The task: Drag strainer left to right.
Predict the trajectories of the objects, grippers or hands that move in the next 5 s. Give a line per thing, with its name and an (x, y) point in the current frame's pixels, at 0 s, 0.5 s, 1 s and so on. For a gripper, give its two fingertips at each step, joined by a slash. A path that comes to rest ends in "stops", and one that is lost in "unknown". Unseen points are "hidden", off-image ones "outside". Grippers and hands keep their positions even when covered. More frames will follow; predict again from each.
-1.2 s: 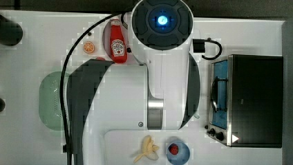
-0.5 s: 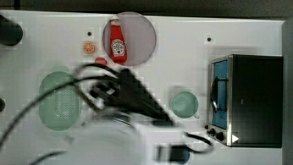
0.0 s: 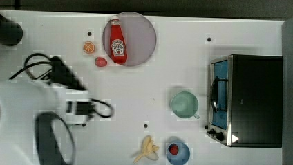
green oval strainer: (60, 101) (60, 101) (60, 101) (61, 100) (62, 100) (64, 100) (77, 99) (95, 98) (113, 96) (123, 95) (125, 96)
gripper: (85, 108)/(66, 85) (53, 121)/(43, 98) (53, 113)/(51, 92) (75, 109)/(75, 90) (77, 109)/(77, 91) (76, 112)/(76, 94) (89, 106)/(91, 88) (109, 106)/(111, 88) (126, 102)/(127, 83) (143, 101)/(144, 83) (150, 102)/(149, 84)

